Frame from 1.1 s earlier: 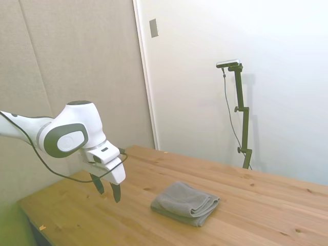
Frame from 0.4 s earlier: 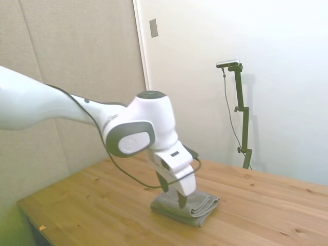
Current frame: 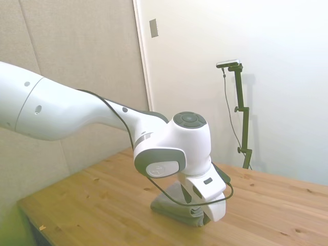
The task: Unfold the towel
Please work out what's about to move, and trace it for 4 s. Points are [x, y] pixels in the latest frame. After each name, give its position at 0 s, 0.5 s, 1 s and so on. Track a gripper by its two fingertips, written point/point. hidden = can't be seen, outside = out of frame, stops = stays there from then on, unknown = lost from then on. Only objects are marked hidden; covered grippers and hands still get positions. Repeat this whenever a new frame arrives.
gray towel: [185, 203] [185, 203] [185, 203] [184, 203] [182, 198] [176, 193] [167, 193] [164, 195] [163, 195]
gripper: [206, 222]/[191, 202] [199, 222]/[183, 203] [194, 217]/[183, 204] [192, 212]/[187, 206] [175, 180]/[175, 180] [153, 165]/[153, 165] [134, 160]/[134, 160] [131, 159]/[130, 159] [138, 161]/[130, 161]

